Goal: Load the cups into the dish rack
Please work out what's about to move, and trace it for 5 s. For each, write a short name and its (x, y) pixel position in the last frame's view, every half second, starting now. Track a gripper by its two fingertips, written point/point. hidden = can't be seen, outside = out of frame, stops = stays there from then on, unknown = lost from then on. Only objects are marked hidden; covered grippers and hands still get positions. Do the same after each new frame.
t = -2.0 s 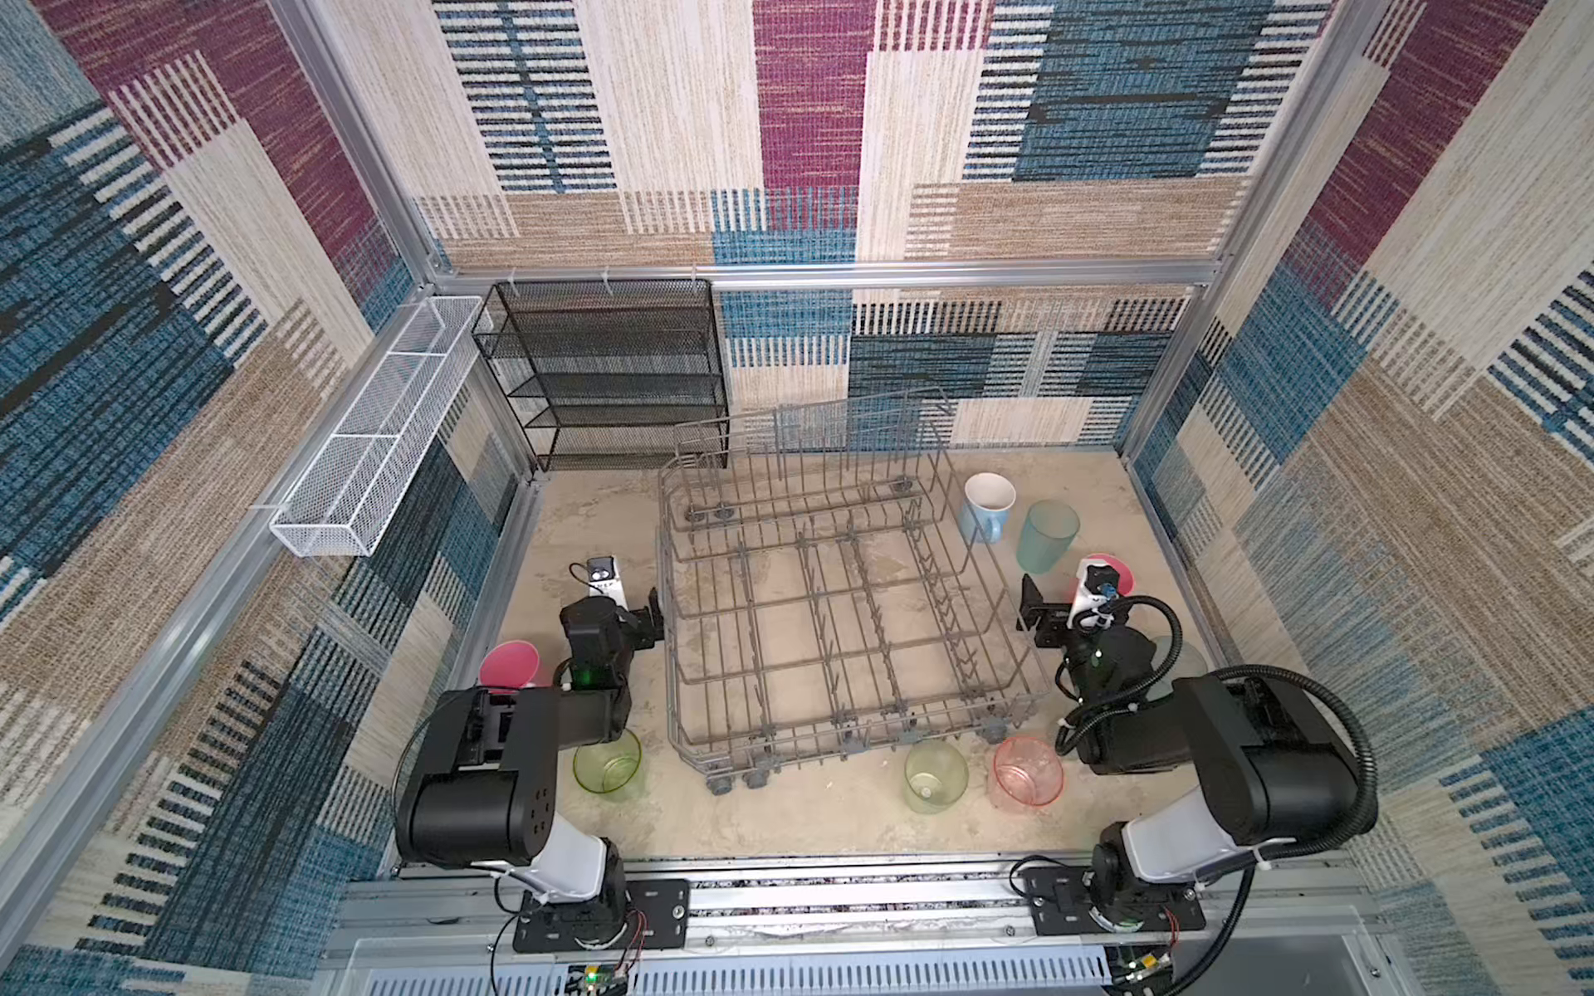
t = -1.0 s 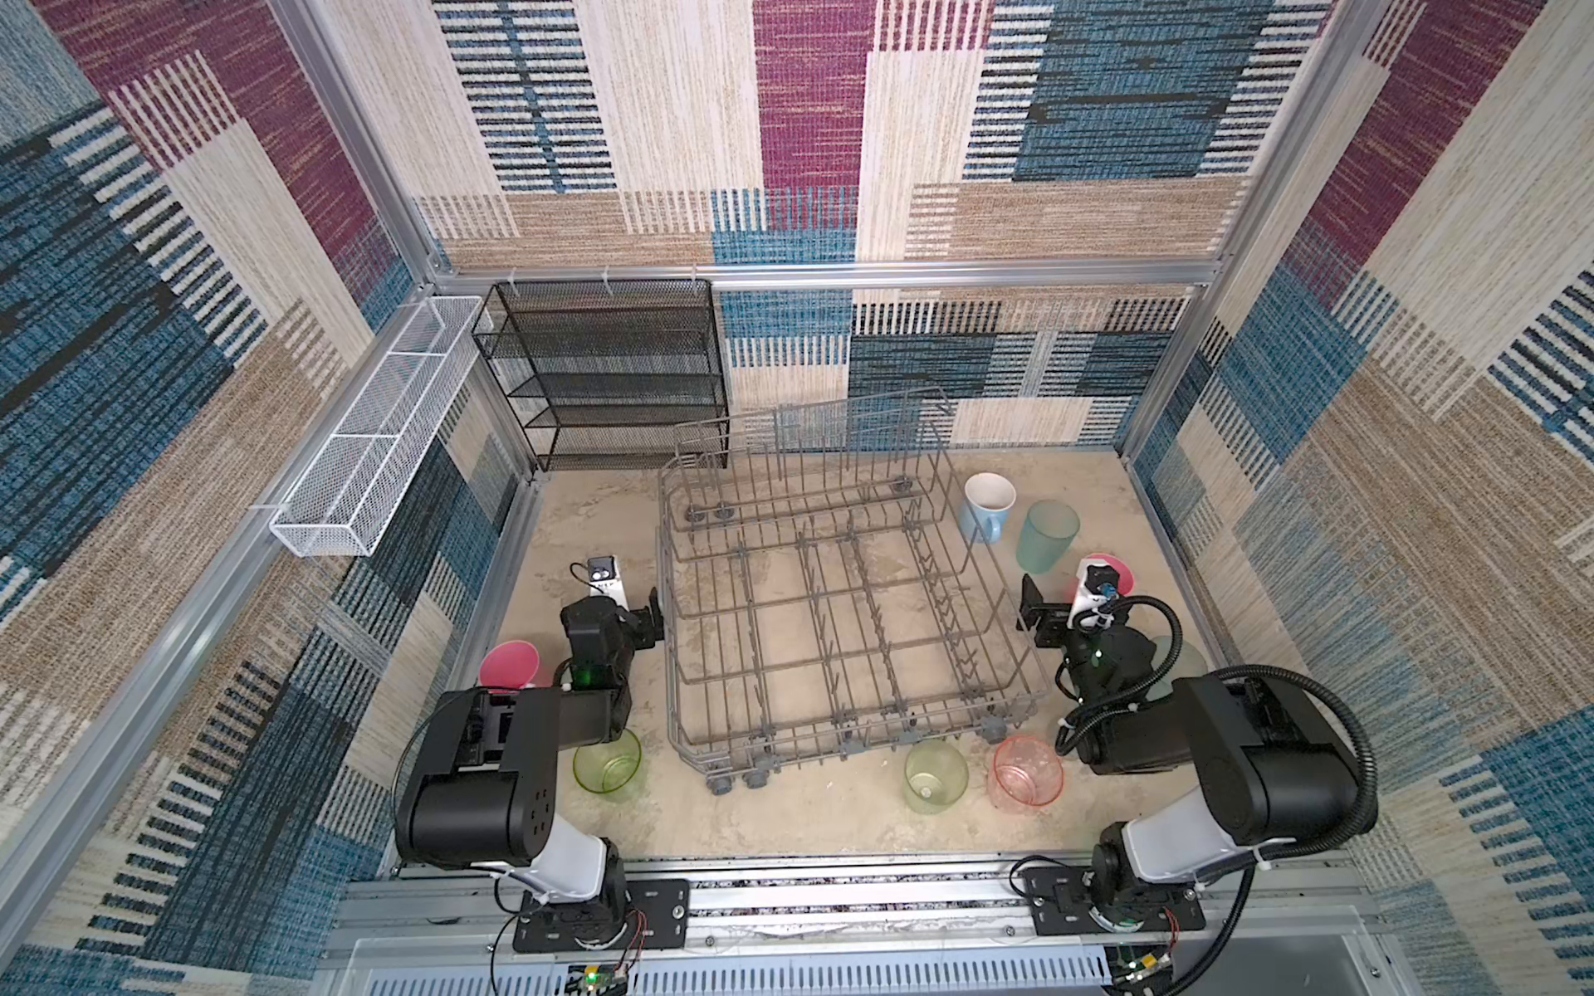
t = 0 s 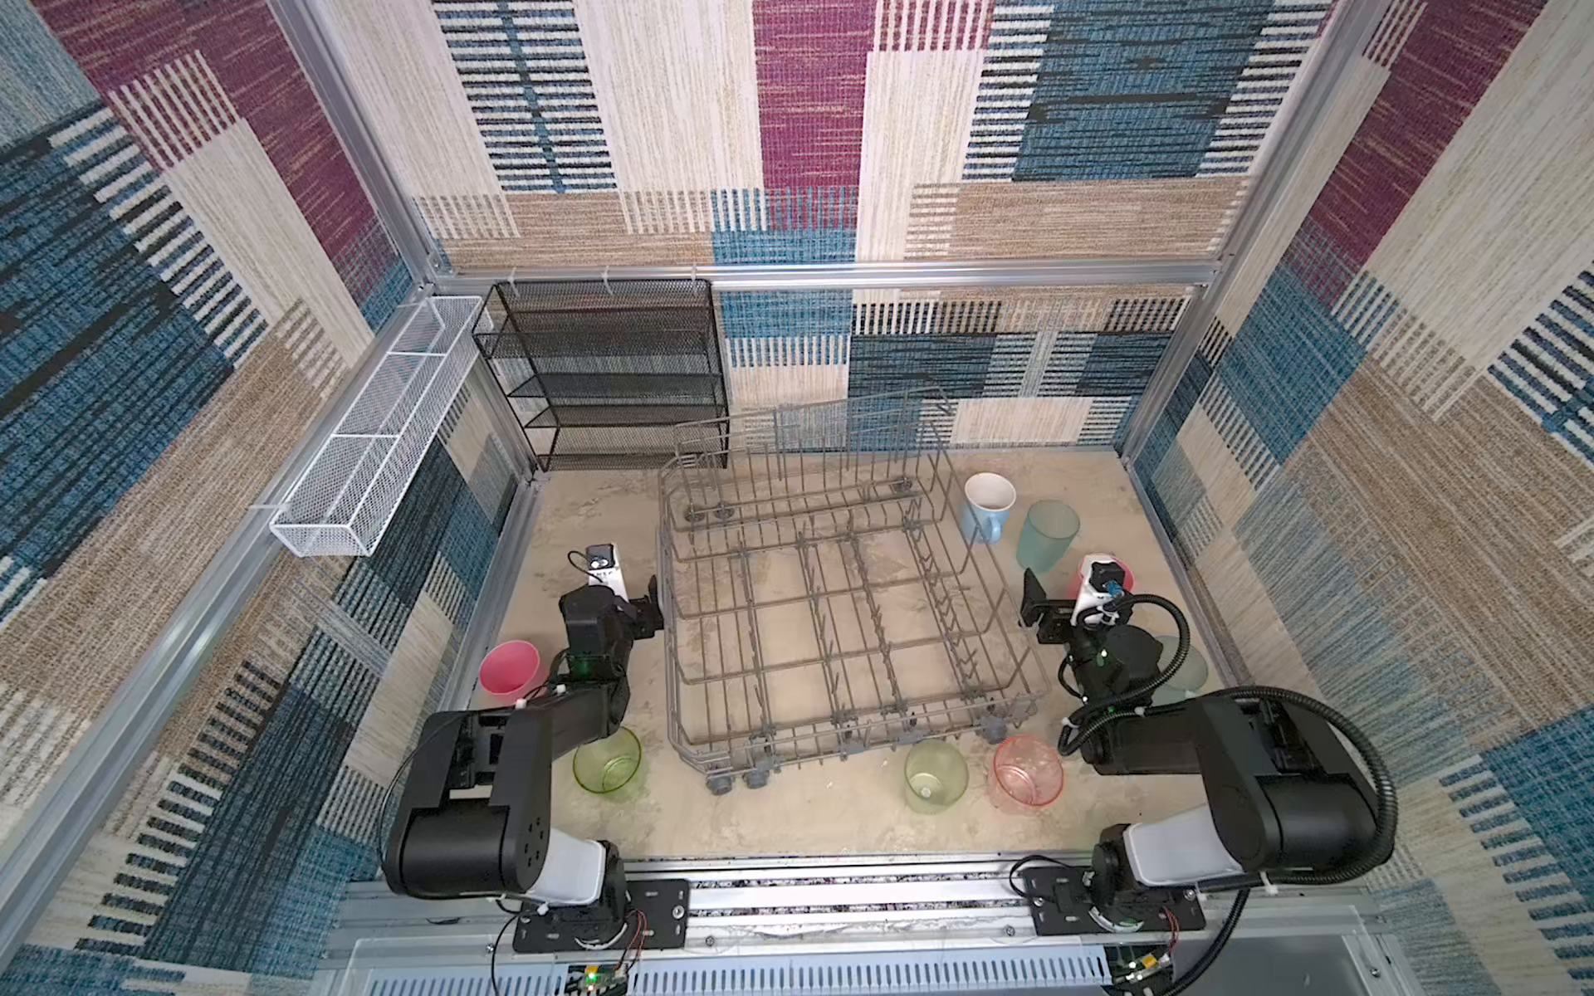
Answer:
robot's left gripper: (591, 588)/(653, 581) (589, 575)/(652, 569) (572, 572)/(636, 559) (563, 569)/(623, 553) (564, 599)/(622, 586) (534, 650)/(588, 628) (513, 664)/(563, 640) (515, 653)/(554, 633) (525, 668)/(557, 651) (536, 665)/(550, 658) (545, 658)/(549, 656)
robot's right gripper: (1030, 572)/(1094, 573) (1048, 551)/(1114, 558) (1047, 522)/(1111, 535) (1041, 481)/(1096, 499) (1023, 474)/(1075, 490) (984, 474)/(1037, 480) (912, 510)/(960, 498) (873, 545)/(916, 520) stops

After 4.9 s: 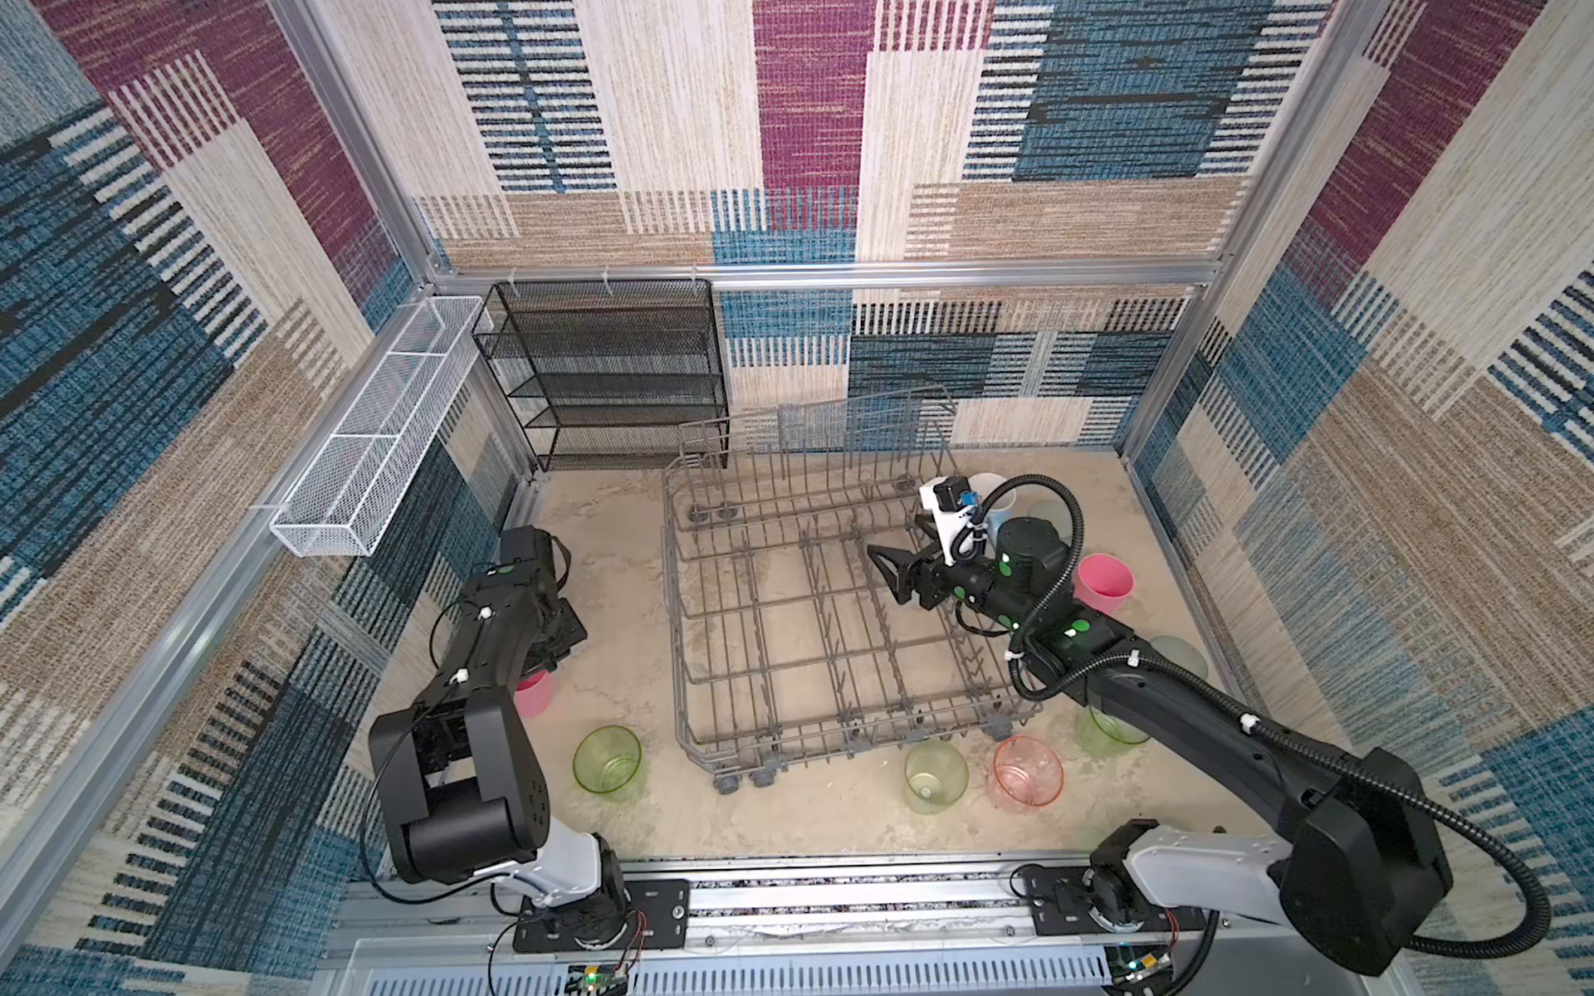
pink plastic cup: (528, 685) (548, 657) hidden hidden (717, 476) (754, 476) (790, 467) (818, 466) (839, 463) (850, 468) (867, 467)
robot's left gripper: (544, 660)/(548, 658) (575, 633)/(579, 631) (598, 568)/(602, 567) (633, 496)/(637, 495) (705, 473)/(709, 472) (761, 472)/(763, 471) (781, 458)/(782, 457) (807, 459)/(808, 458) (834, 455)/(834, 454) (852, 460)/(853, 459) (852, 471)/(854, 469)
robot's right gripper: (869, 549)/(913, 521) (868, 537)/(914, 511) (868, 525)/(915, 504) (872, 506)/(922, 494) (854, 478)/(900, 479) (842, 462)/(876, 482) (856, 448)/(872, 486) (861, 435)/(866, 480) (860, 427)/(866, 475) (857, 433)/(865, 481) (863, 443)/(870, 484)

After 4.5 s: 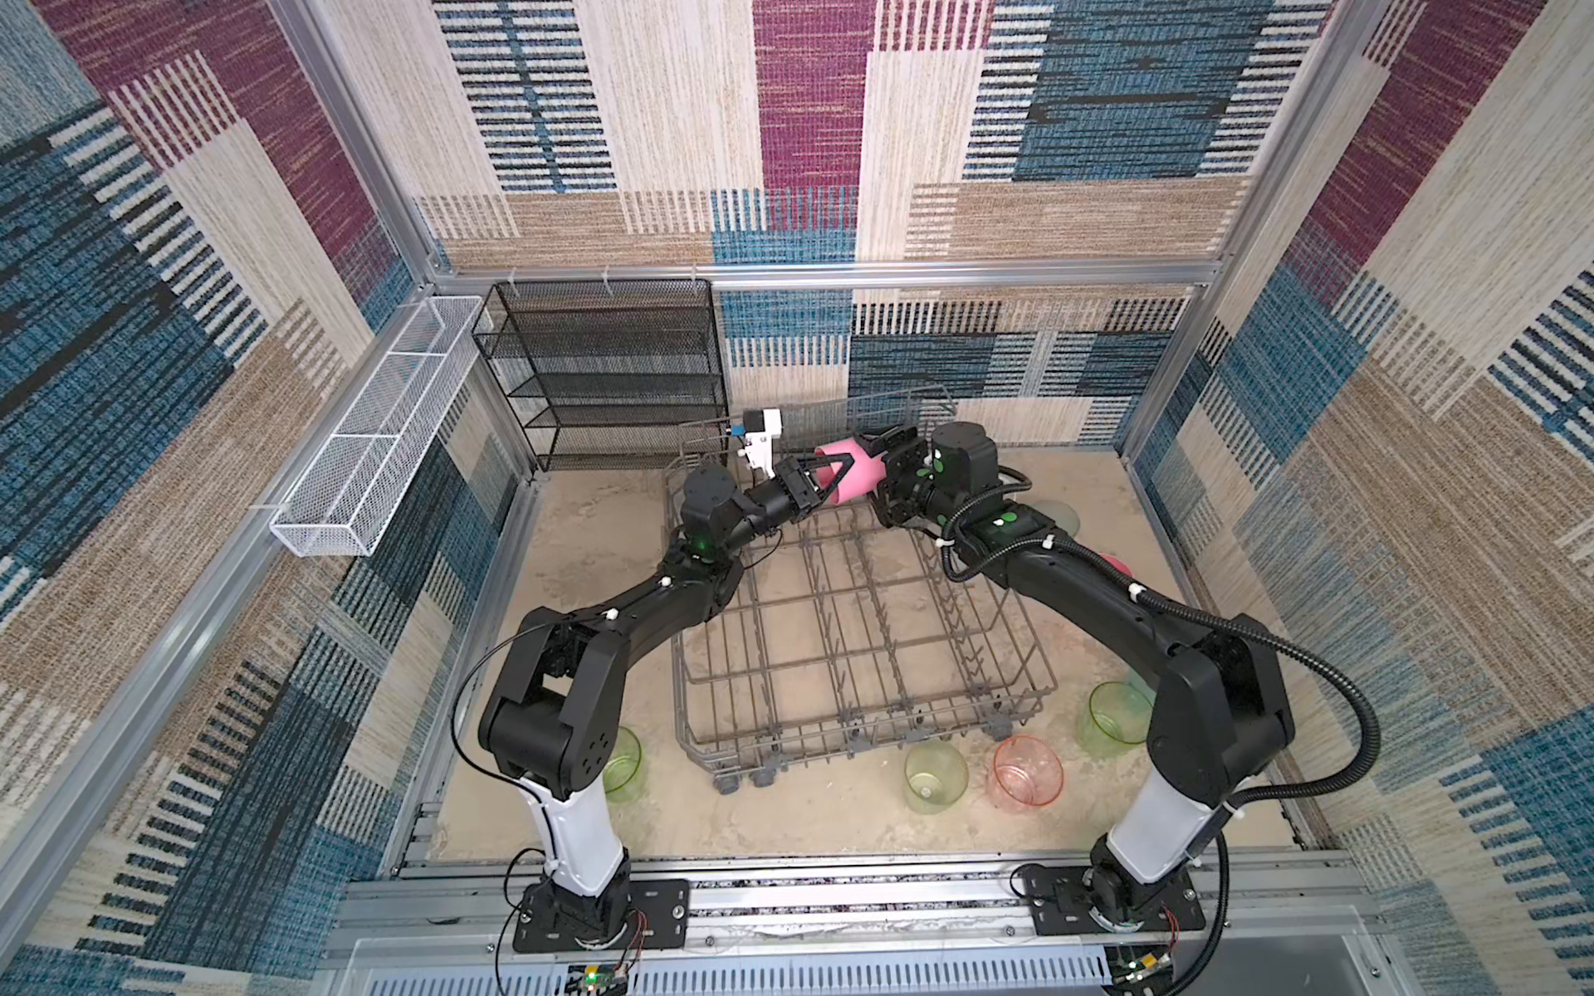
pink plastic cup: (849, 468) (866, 467) (883, 466) (900, 466) (918, 467) (936, 468) (935, 471) (932, 477) (927, 492) (922, 508) (919, 513)
robot's left gripper: (851, 460)/(852, 459) (853, 470)/(854, 469) (840, 488)/(852, 478) (782, 499)/(828, 488) (726, 544)/(786, 547) (731, 565)/(788, 577) stops
robot's right gripper: (857, 433)/(865, 481) (862, 443)/(869, 484) (880, 436)/(894, 473) (901, 431)/(929, 460) (914, 443)/(954, 464) (917, 454)/(960, 471) (910, 459)/(953, 473) (909, 465)/(951, 477) (907, 477)/(947, 489) (906, 491)/(946, 503) (892, 490)/(943, 506)

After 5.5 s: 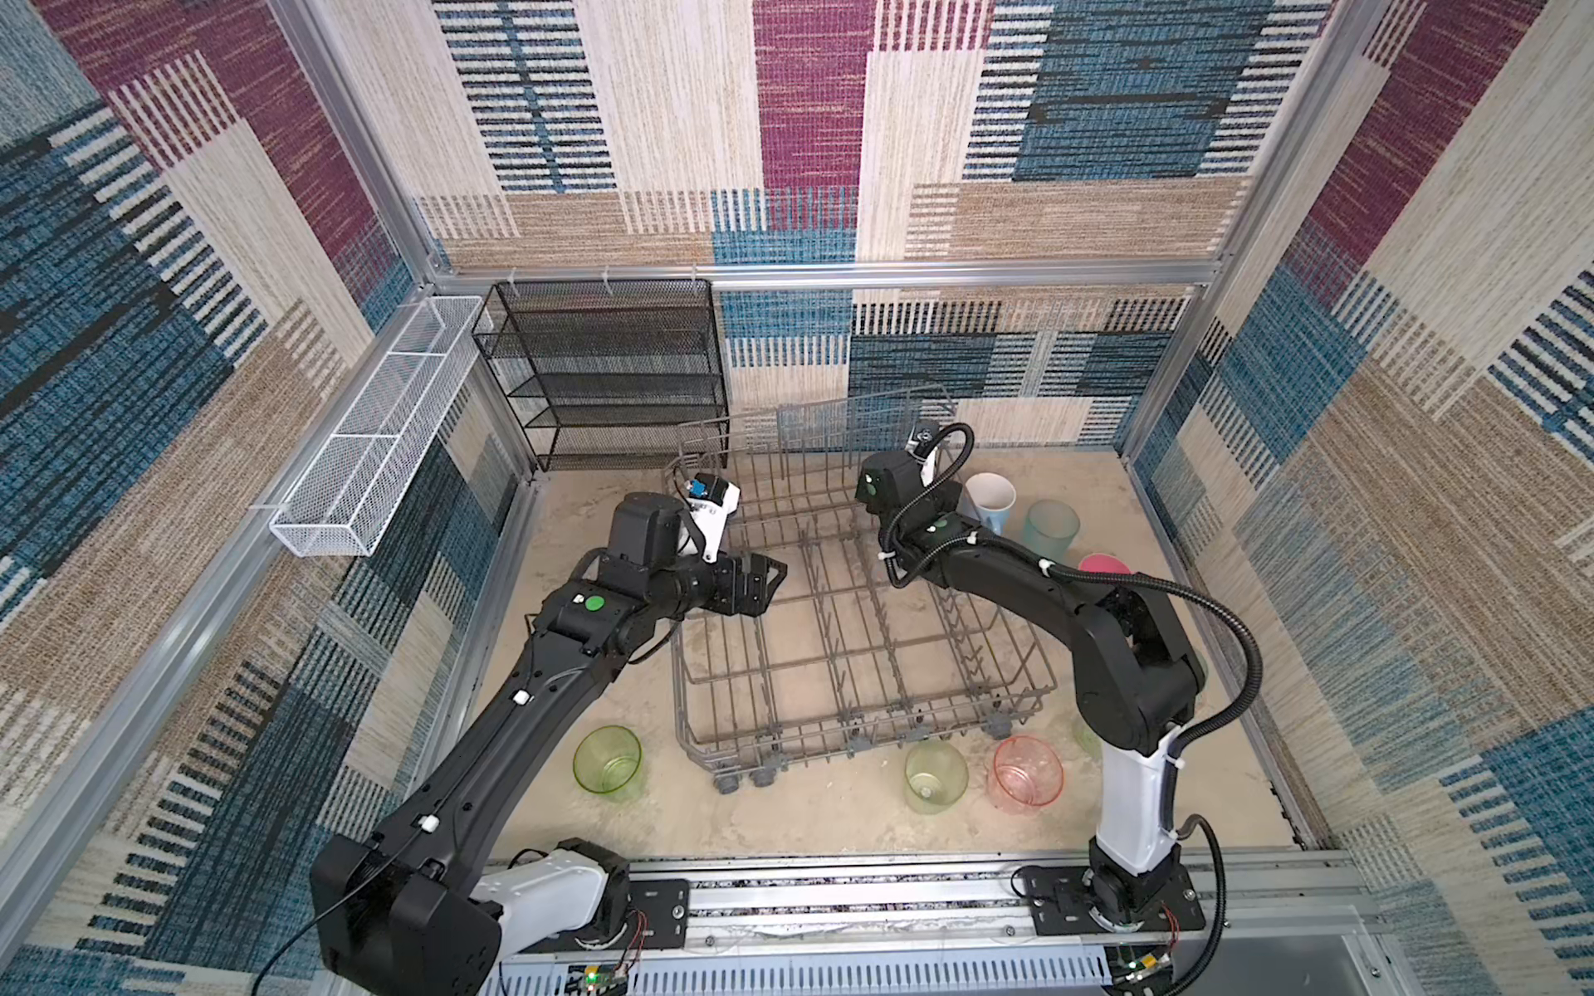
robot's left gripper: (726, 557)/(784, 570) (723, 556)/(781, 569) (677, 541)/(742, 545) (612, 595)/(682, 585) (581, 683)/(646, 662) (586, 751)/(630, 707) (609, 744)/(637, 699) (608, 751)/(631, 709) (612, 747)/(625, 718) (618, 742)/(622, 732) (610, 727)/(612, 722)
robot's right gripper: (882, 464)/(941, 480) (874, 448)/(937, 457) (867, 485)/(931, 475) (835, 549)/(883, 508) (810, 614)/(838, 547) (801, 628)/(825, 556) (797, 645)/(817, 569) (795, 650)/(814, 573) stops

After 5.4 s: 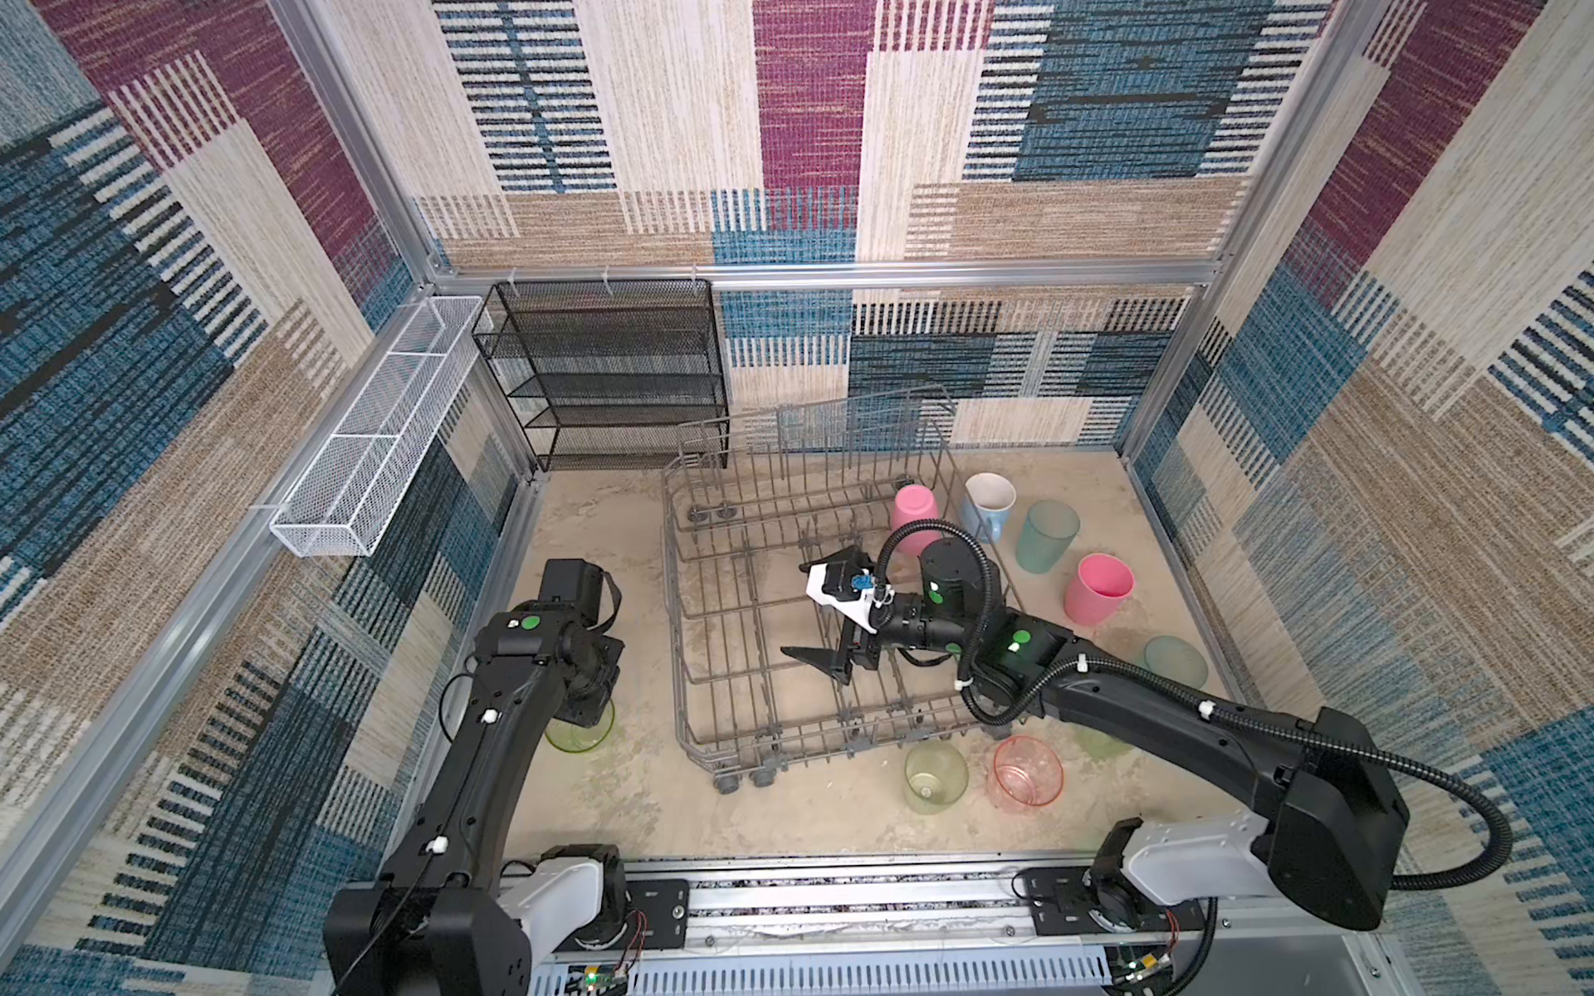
translucent green cup: (580, 717) (582, 651) (595, 583) (643, 535) (714, 501) (764, 477) (783, 468) (803, 461) (831, 463) (844, 462) (849, 459)
robot's left gripper: (596, 693)/(598, 688) (586, 622)/(588, 617) (609, 545)/(611, 540) (658, 492)/(661, 488) (730, 468)/(732, 464) (775, 460)/(777, 458) (789, 461)/(791, 459) (806, 461)/(808, 460) (844, 470)/(847, 471) (856, 472)/(859, 474) (861, 470)/(864, 471)
robot's right gripper: (783, 649)/(800, 572) (774, 647)/(791, 573) (763, 625)/(789, 558) (775, 554)/(819, 509) (815, 479)/(868, 467) (835, 431)/(875, 448) (838, 421)/(863, 455) (840, 422)/(855, 467) (845, 418)/(858, 466) (858, 425)/(869, 470) (860, 428)/(870, 473)

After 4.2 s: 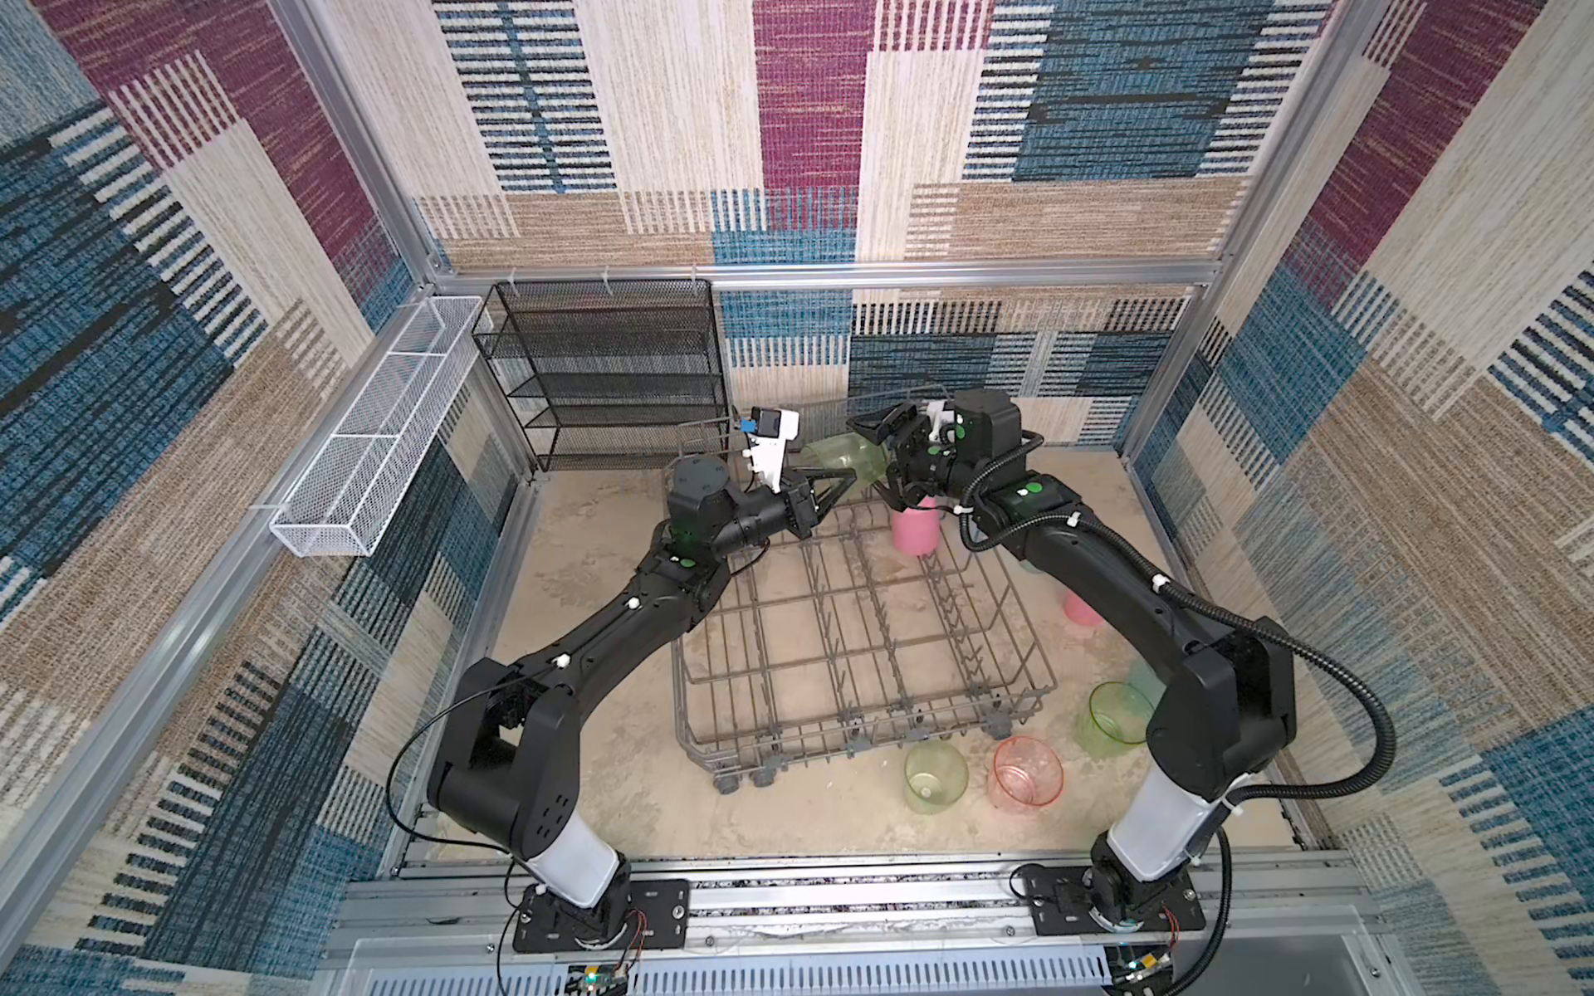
translucent green cup: (842, 463) (846, 460) (851, 458) (854, 456) (880, 463) (898, 463) (902, 458) (889, 466) (876, 481) (863, 497) (855, 517)
robot's left gripper: (851, 473)/(854, 474) (859, 471)/(862, 473) (862, 466)/(865, 467) (855, 460)/(873, 468) (822, 481)/(859, 488) (758, 506)/(815, 499) (691, 523)/(761, 516) (669, 564)/(737, 561) stops
robot's right gripper: (849, 422)/(861, 468) (858, 428)/(870, 473) (858, 425)/(868, 474) (860, 425)/(869, 467) (879, 435)/(899, 469) (898, 439)/(930, 464) (877, 449)/(920, 462) (860, 466)/(907, 471) (846, 483)/(892, 485) (839, 496)/(883, 497) (839, 504)/(882, 506)

